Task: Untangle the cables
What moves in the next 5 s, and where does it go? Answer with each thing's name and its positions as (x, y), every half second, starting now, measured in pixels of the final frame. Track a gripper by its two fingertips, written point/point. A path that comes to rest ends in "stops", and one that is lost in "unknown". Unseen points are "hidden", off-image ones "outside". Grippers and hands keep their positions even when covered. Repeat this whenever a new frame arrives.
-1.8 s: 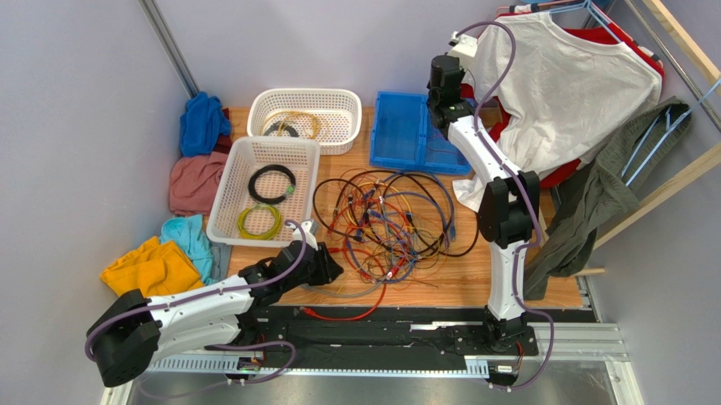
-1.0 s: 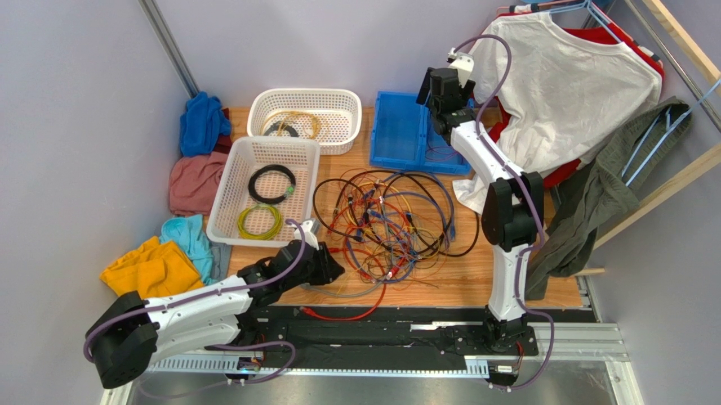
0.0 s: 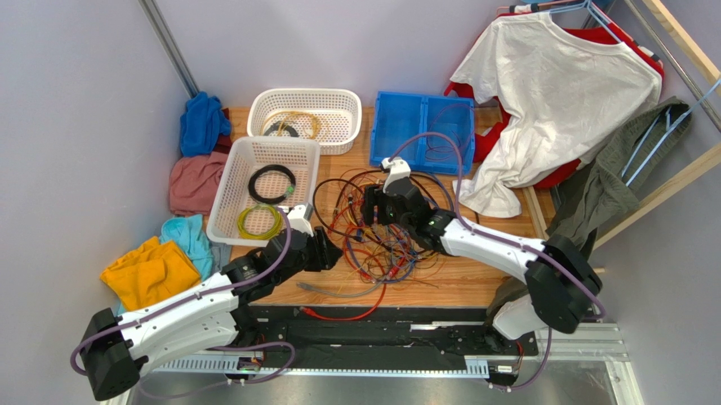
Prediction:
thin red wire: (373, 214) (372, 212) (371, 203) (379, 217) (382, 221) (382, 223) (376, 217) (368, 203) (365, 196) (368, 197) (394, 205)
short red network cable: (354, 209) (353, 207) (353, 200) (363, 219) (365, 224) (365, 224) (365, 220) (365, 215) (365, 214) (366, 213) (379, 209)
yellow network cable: (384, 216) (383, 216) (374, 220) (380, 248) (382, 253) (382, 253) (383, 253) (383, 251) (383, 250) (384, 246) (388, 211)
black cable: (358, 214) (360, 213) (369, 218) (366, 253) (370, 259) (370, 259) (367, 256) (363, 251) (360, 250) (361, 247) (379, 226)
robot's left gripper: (330, 251)/(342, 251) (323, 253)/(335, 253) (315, 232)/(326, 232) (316, 205)/(327, 208) (370, 219)/(380, 226) (385, 225)/(385, 225) (353, 199)/(353, 199) (343, 172)/(343, 172) (349, 162)/(349, 162) (348, 164)/(348, 164) (325, 187)/(349, 195)
robot's right gripper: (362, 208)/(383, 204) (376, 198)/(376, 198) (375, 160)/(375, 160) (391, 206)/(391, 206) (400, 209)/(400, 209) (399, 212)/(399, 212) (410, 213)/(412, 212) (381, 240)/(394, 231) (356, 222)/(371, 212) (353, 204)/(353, 204) (400, 163)/(400, 163)

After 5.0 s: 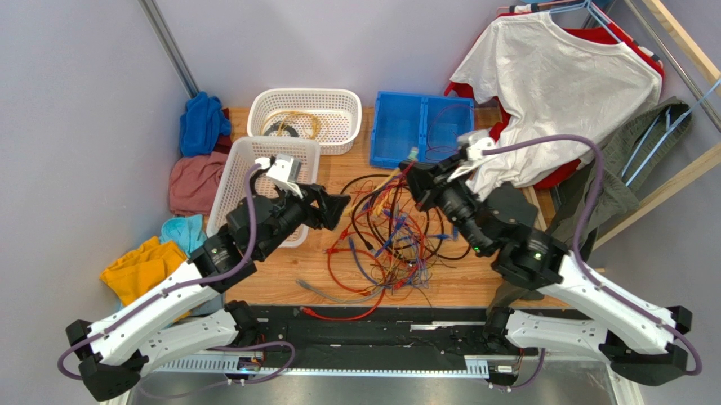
thin red wire: (397, 206) (405, 216) (408, 220) (426, 204) (451, 180) (467, 153) (518, 117) (487, 146) (414, 90) (436, 94) (445, 93)
short red network cable: (381, 208) (383, 223) (385, 227) (381, 227) stops
yellow network cable: (389, 208) (403, 228) (398, 232) (389, 240) (387, 247) (392, 258) stops
blue network cable: (384, 252) (384, 254) (387, 259) (388, 272) (387, 279) (382, 281) stops
black cable: (381, 224) (390, 237) (390, 240) (387, 231) (381, 229) (367, 234) stops
robot's left gripper: (325, 187)/(349, 195) (354, 197)/(372, 209) (383, 218)/(396, 232) (394, 231)/(404, 241) (388, 236)/(388, 236) (379, 254)/(379, 254) (383, 253)/(383, 253) (363, 249)/(375, 253) (337, 248)/(354, 252) (328, 256)/(343, 259) (334, 266)/(350, 269)
robot's right gripper: (400, 163)/(400, 163) (410, 182)/(410, 182) (408, 191)/(408, 191) (408, 191)/(408, 191) (471, 130)/(471, 130) (476, 86)/(476, 86) outside (505, 9)/(505, 9) (458, 15)/(458, 15) (458, 8)/(458, 8) outside

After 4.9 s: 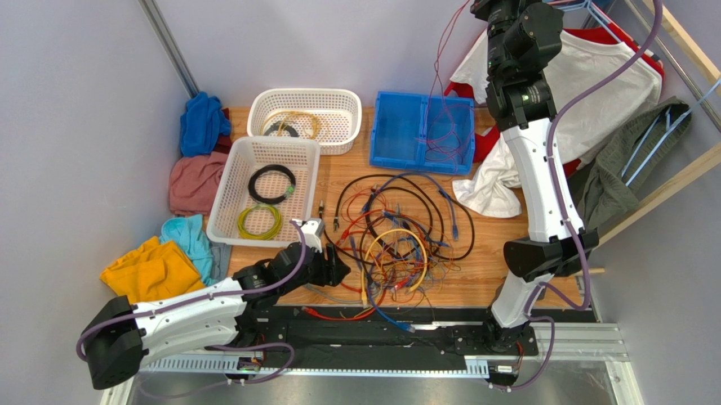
thin red wire: (445, 91) (446, 105) (444, 122) (445, 136) (445, 137) (445, 141) stops
thin orange-pink wire: (400, 268) (400, 268) (400, 268) (400, 268) (400, 268) (400, 268) (400, 268) (400, 268) (400, 268) (400, 268) (393, 212)
robot's left gripper: (334, 265)/(349, 268) (339, 268)/(354, 271) (347, 269)/(361, 272) (350, 268)/(364, 271) (350, 269)/(363, 272) (352, 269)/(365, 272) (352, 263)/(366, 266) (352, 245)/(367, 249) (354, 251)/(368, 256) (351, 256)/(365, 261) (332, 235)/(346, 239)
robot's right gripper: outside outside (453, 79)/(453, 79) (463, 108)/(463, 108) (474, 118)/(474, 118) (455, 126)/(473, 131) (447, 104)/(471, 114) (386, 186)/(405, 185) (391, 242)/(409, 237) (401, 264)/(404, 263) (381, 188)/(381, 188)

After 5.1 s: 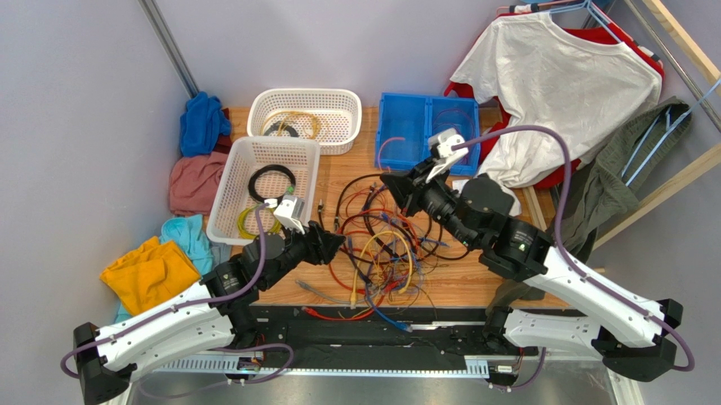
thin orange-pink wire: (391, 200) (390, 209) (401, 192) (428, 176) (413, 189) (413, 191) (405, 194) (403, 195) (412, 179) (440, 132) (445, 129)
black cable: (365, 241) (367, 241) (376, 239) (389, 242) (385, 257) (383, 257) (382, 254) (376, 246) (373, 243) (362, 239) (351, 236)
robot's left gripper: (330, 232)/(345, 236) (351, 226)/(366, 234) (379, 204)/(393, 214) (391, 211)/(392, 212) (361, 242)/(373, 245) (345, 222)/(358, 226) (396, 253)/(410, 274) (434, 260)/(446, 285) (419, 271)/(419, 271) (369, 280)/(369, 280) (354, 260)/(354, 260)
robot's right gripper: (382, 176)/(382, 176) (377, 188)/(377, 188) (393, 169)/(393, 169) (420, 160)/(420, 160) (407, 170)/(407, 170) (402, 173)/(402, 173) (393, 174)/(393, 174) (390, 176)/(390, 176) (399, 167)/(399, 167) (459, 84)/(459, 84) (453, 77)/(453, 77)

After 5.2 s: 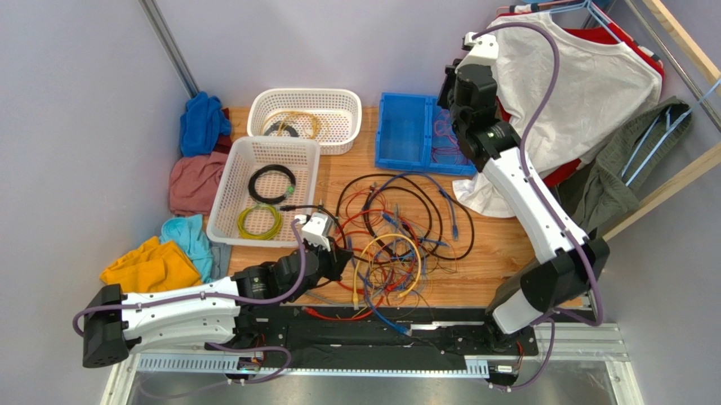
yellow network cable: (388, 266) (388, 266) (388, 266) (388, 266) (388, 266) (387, 263) (384, 255) (396, 238) (402, 243) (402, 252) (401, 254)
robot's left gripper: (351, 251)/(351, 251) (347, 251)/(347, 251) (346, 253)/(346, 253) (350, 247)/(369, 255) (351, 256)/(373, 266) (328, 245)/(352, 248) (319, 232)/(343, 235) (314, 226)/(342, 231) (327, 237)/(354, 243) (333, 231)/(349, 233) (346, 224)/(367, 226)
robot's right gripper: (452, 80)/(452, 80) (458, 88)/(458, 88) (434, 103)/(456, 109) (401, 146)/(421, 150) (399, 231)/(418, 230) (401, 240)/(417, 238) (409, 241)/(410, 241) (418, 214)/(419, 214) (430, 229)/(430, 229) (428, 239)/(435, 239) (423, 238)/(430, 238)

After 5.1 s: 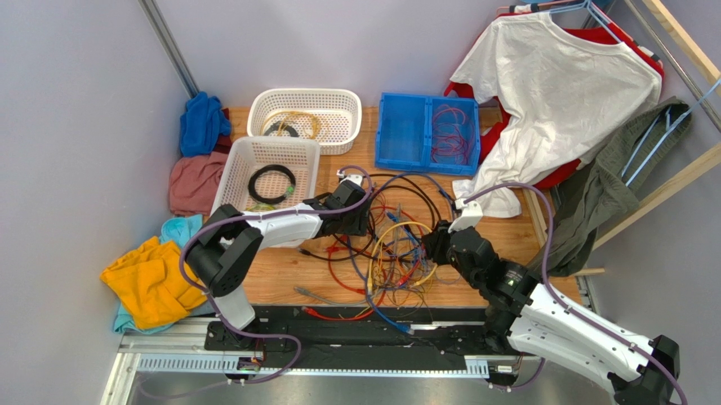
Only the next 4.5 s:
short red network cable: (377, 224) (395, 179) (407, 172) (397, 182) (385, 192) (383, 177) (388, 153) (402, 116) (410, 105) (403, 106)
black cable: (359, 233) (363, 219) (369, 212) (366, 218) (363, 225) (358, 226) (352, 223) (347, 218) stops
robot's left gripper: (346, 226)/(364, 229) (353, 192)/(353, 192) (357, 170)/(357, 170) (332, 180)/(332, 180) (339, 201)/(339, 201) (338, 206)/(338, 206) (331, 226)/(355, 229) (370, 242)/(376, 244) (357, 237)/(364, 240) (356, 244)/(363, 246)
robot's right gripper: (423, 238)/(430, 237) (427, 231)/(433, 230) (427, 241)/(433, 240) (455, 223)/(464, 223) (411, 212)/(427, 210) (409, 210)/(409, 210) (411, 170)/(411, 170) (431, 136)/(431, 136) (435, 120)/(435, 120) (430, 117)/(430, 117)

